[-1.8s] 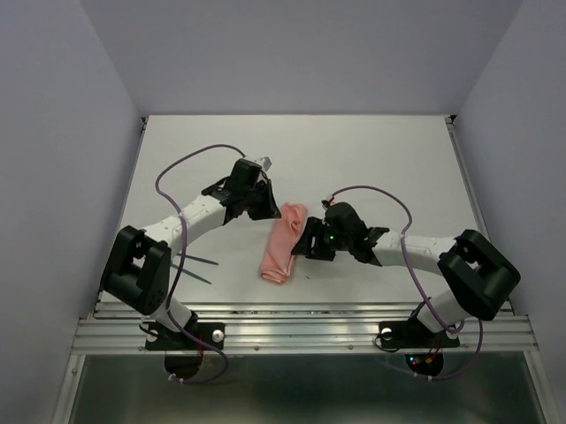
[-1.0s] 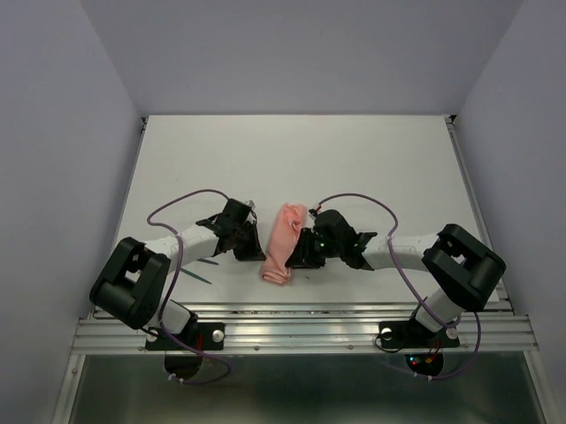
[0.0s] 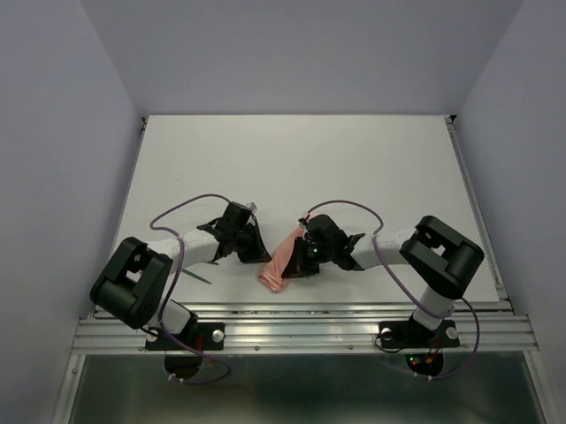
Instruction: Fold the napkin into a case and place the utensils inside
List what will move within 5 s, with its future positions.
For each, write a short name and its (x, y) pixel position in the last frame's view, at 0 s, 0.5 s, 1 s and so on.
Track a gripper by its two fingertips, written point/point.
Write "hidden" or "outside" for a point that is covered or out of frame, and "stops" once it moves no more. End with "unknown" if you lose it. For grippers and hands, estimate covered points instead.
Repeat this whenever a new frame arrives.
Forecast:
robot's left gripper: (270, 259)/(270, 259) (267, 257)/(267, 257) (262, 231)/(262, 231) (285, 245)/(285, 245) (282, 265)/(282, 265) (282, 270)/(282, 270) (312, 215)/(312, 215) (316, 221)/(316, 221) (318, 223)/(318, 223) (318, 227)/(318, 227) (318, 228)/(318, 228)
robot's right gripper: (281, 277)/(281, 277) (275, 273)/(284, 274) (296, 261)/(315, 260) (337, 230)/(346, 232) (333, 231)/(341, 233) (330, 226)/(337, 227) (327, 217)/(337, 217) (326, 219)/(334, 220) (329, 221)/(332, 222) stops

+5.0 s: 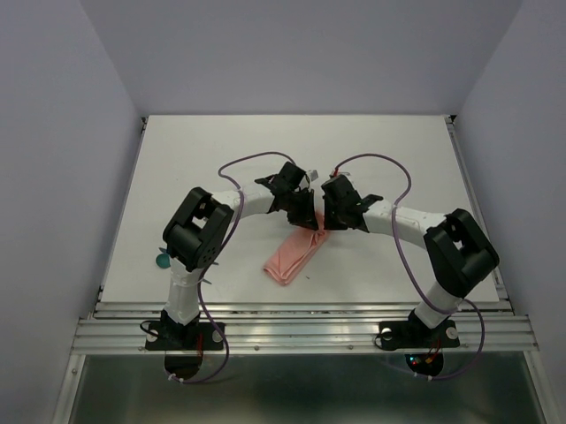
pink cloth napkin: (299, 249) (301, 251) (305, 254) (303, 254) (303, 255) (306, 256) stops
robot's left gripper: (318, 228)/(318, 228) (320, 230)/(320, 230) (324, 231)/(324, 231) (321, 223)/(321, 223) (318, 233)/(318, 233) (321, 238)/(321, 238) (323, 239)/(323, 239) (315, 234)/(315, 234) (317, 229)/(317, 229) (321, 234)/(321, 234) (323, 235)/(323, 235)

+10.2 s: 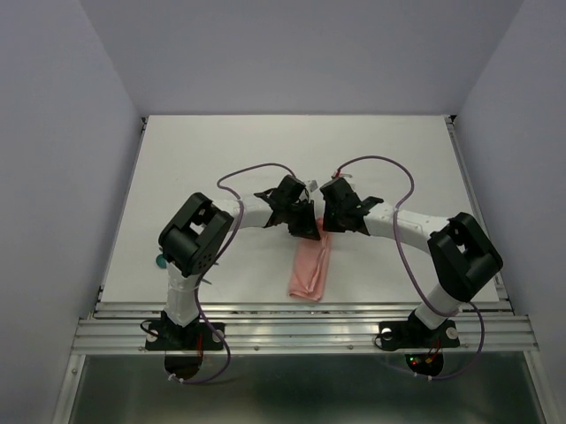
robot's left gripper: (319, 238)/(319, 238) (324, 234)/(324, 234) (325, 232)/(325, 232) (327, 231)/(327, 231) (323, 222)/(323, 222) (319, 220)/(319, 220) (322, 224)/(322, 224) (324, 226)/(324, 226) (331, 224)/(331, 224) (323, 232)/(323, 232) (314, 225)/(314, 225)

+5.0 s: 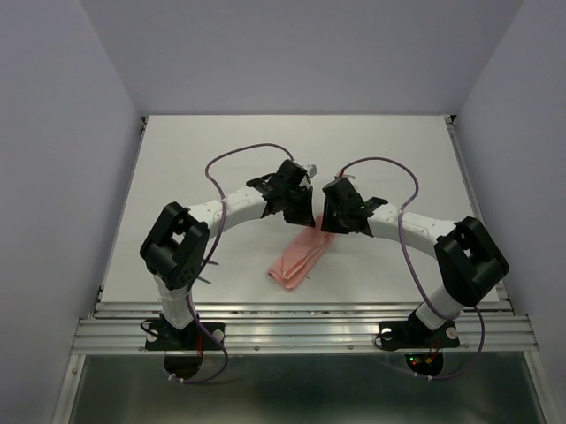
pink cloth napkin: (303, 253) (303, 253) (303, 253) (303, 248) (304, 234) (305, 224) (306, 224) stops
robot's left gripper: (314, 225)/(314, 225) (303, 238)/(303, 238) (307, 243)/(307, 243) (311, 237)/(311, 237) (299, 210)/(301, 210) (287, 209)/(300, 212) (297, 208)/(310, 214) (301, 223)/(317, 234) (305, 233)/(312, 238) (306, 234)/(313, 240) (312, 239)/(312, 239)
robot's right gripper: (323, 226)/(330, 227) (333, 219)/(333, 219) (331, 226)/(331, 226) (329, 223)/(329, 223) (329, 204)/(329, 204) (332, 191)/(339, 194) (370, 207)/(378, 212) (371, 212)/(379, 217) stops

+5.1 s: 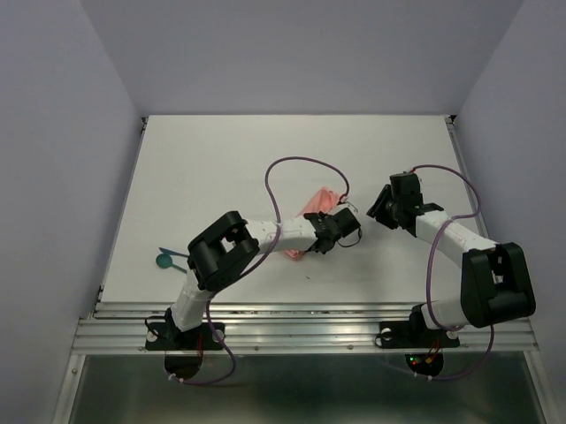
pink cloth napkin: (310, 223) (327, 229) (344, 235) (341, 235) (335, 234) (329, 229) (322, 221) (317, 215) (311, 209) (307, 204) (312, 204)
robot's left gripper: (312, 239)/(312, 239) (322, 239)/(322, 239) (340, 235)/(340, 235) (343, 236)/(343, 236) (328, 230)/(328, 230) (316, 230)/(319, 224) (298, 196)/(307, 195) (288, 204)/(298, 203) (283, 195)/(294, 194) (280, 196)/(291, 196) (276, 197)/(287, 197)
robot's right gripper: (369, 212)/(377, 217) (370, 209)/(378, 214) (379, 202)/(388, 208) (391, 194)/(401, 200) (390, 197)/(400, 202) (381, 206)/(391, 212) (357, 216)/(363, 218) (348, 207)/(353, 209) (339, 195)/(344, 197) (332, 186)/(336, 187) (353, 193)/(360, 195)

